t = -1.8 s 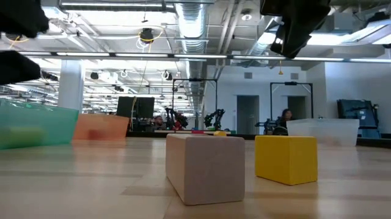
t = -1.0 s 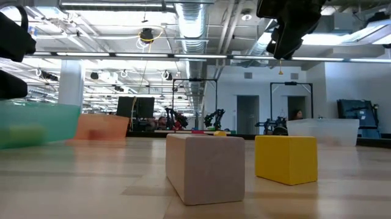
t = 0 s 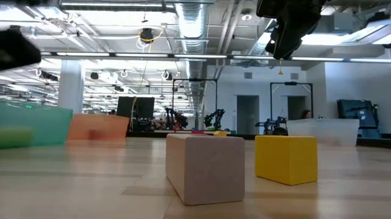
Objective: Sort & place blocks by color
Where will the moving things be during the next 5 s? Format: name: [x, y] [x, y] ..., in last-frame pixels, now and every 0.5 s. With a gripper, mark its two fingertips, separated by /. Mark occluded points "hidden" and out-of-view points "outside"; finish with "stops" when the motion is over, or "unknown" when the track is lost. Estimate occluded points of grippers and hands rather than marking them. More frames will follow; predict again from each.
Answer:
robot's left gripper: outside [80, 65]/[79, 65] [39, 89]/[39, 89] [19, 102]/[16, 102] [37, 89]/[17, 86] [58, 48]/[22, 35] [78, 15]/outside [96, 34]/[56, 11] [144, 57]/[132, 46] [175, 44]/[174, 30] [151, 48]/[153, 40]
robot's right gripper: [281, 50]/[276, 58] [274, 46]/[270, 54] [257, 41]/[258, 51] [233, 32]/[236, 43] [220, 8]/[223, 23] outside/[235, 3] outside outside outside outside outside

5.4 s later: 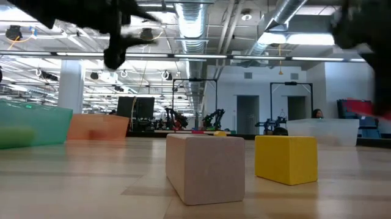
long flat red block: [374, 110] [263, 68] [239, 66] [237, 70] [235, 73] [230, 74] [229, 73] [191, 92] [133, 94] hidden hidden
robot's left gripper: [159, 42]/[161, 24] [185, 64]/[195, 40] [211, 77]/[227, 44] [210, 81]/[224, 54] [210, 80]/[222, 59] [214, 76]/[221, 62] [217, 71]/[219, 68] [185, 87]/[186, 85] [115, 88]/[116, 88] [98, 97]/[103, 97] [91, 99]/[101, 100]
robot's right gripper: [380, 116]/[387, 117] [242, 56]/[245, 62] [230, 63]/[233, 69] [231, 66]/[233, 71] [228, 69]/[229, 72] [224, 69]/[224, 71] [224, 68]/[224, 71] [251, 66]/[254, 78] [270, 58]/[275, 76] [268, 59]/[276, 79] [274, 52]/[281, 75]

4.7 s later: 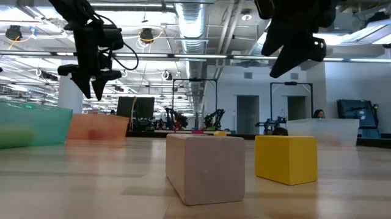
natural wood arch block: [205, 168] [205, 168] [205, 168] [205, 168] [205, 168] [204, 155] [196, 92] [173, 44] [154, 24] [167, 9] [187, 2]
robot's left gripper: [90, 99]/[99, 100] [103, 100]/[112, 100] [137, 68]/[134, 59] [137, 21]/outside [205, 46]/[127, 39] [216, 167]/[133, 193] [192, 140]/[188, 142] [180, 43]/[180, 41] [146, 13]/[144, 9] [181, 4]/[180, 0] outside
robot's right gripper: [268, 55]/[276, 77] [274, 51]/[282, 75] [288, 47]/[283, 71] [339, 26]/[304, 59] outside outside outside [338, 34]/[319, 62] [206, 7]/[206, 25] outside/[189, 12] outside/[189, 7]

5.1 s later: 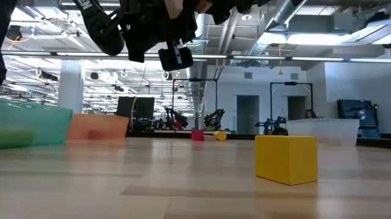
natural wood arch block: [187, 2] [249, 47] [290, 88] [312, 109] hidden hidden hidden hidden hidden hidden hidden
yellow cylinder block: [221, 136] [221, 136] [221, 136] [221, 136] [221, 136] [221, 136] [221, 136] [221, 136] [220, 126] [212, 75] [198, 34]
robot's left gripper: outside [203, 55]/[201, 36] [200, 64]/[201, 57] [179, 61]/[181, 56] [169, 73]/[172, 67] [159, 63]/[161, 57] [150, 67]/[153, 62] [148, 69]/[151, 64] [143, 74]/[146, 69] [158, 41]/[159, 37] [181, 21]/[174, 17]
robot's right gripper: outside/[191, 3] [251, 33]/[245, 42] [284, 83]/[288, 84] [310, 109]/[319, 107] [299, 110]/[312, 107] [233, 111]/[248, 115] [214, 128]/[228, 130] [214, 136]/[228, 138] [218, 133]/[223, 134] [211, 71]/[213, 76] [203, 19]/[202, 29]

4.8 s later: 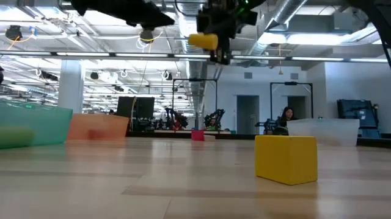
yellow cylinder block: [203, 41] [190, 23] [181, 11] [178, 6] [150, 20] [103, 45] [57, 69] [26, 88] hidden hidden hidden
robot's left gripper: [173, 23]/[168, 20] [183, 10]/[170, 4] [184, 10]/[172, 6] [184, 7]/[176, 4] [182, 4]/[178, 2] [109, 53]/[104, 48] [37, 81]/[37, 78] [32, 85]/[29, 79] [48, 91]/[44, 86] [128, 72]/[134, 62] [144, 63]/[152, 50]
robot's right gripper: [206, 37]/[206, 46] [195, 10]/[194, 21] [185, 1]/[184, 13] outside/[181, 10] outside/[182, 10] [189, 35]/[192, 57] [182, 51]/[187, 69] [185, 58]/[191, 76] [195, 63]/[202, 80] [222, 97]/[232, 99] [223, 114]/[237, 118]

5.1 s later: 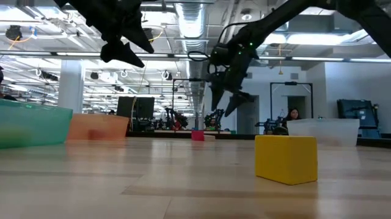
small red block: hidden hidden hidden hidden hidden hidden hidden hidden hidden [115, 60] [109, 81]
robot's left gripper: [144, 66]/[152, 53] [145, 74]/[153, 61] [143, 74]/[149, 60] [139, 77]/[144, 65] [140, 76]/[144, 64] [104, 86]/[86, 69] outside outside outside [59, 115]/[41, 120] [127, 74]/[130, 73]
robot's right gripper: [213, 111]/[226, 117] [195, 117]/[209, 123] [191, 132]/[206, 134] [194, 134]/[206, 135] [196, 124]/[205, 126] [211, 77]/[217, 80] [213, 54]/[217, 59] [217, 51]/[220, 56] [218, 52]/[220, 57] [220, 38]/[223, 44] [226, 28]/[228, 33]

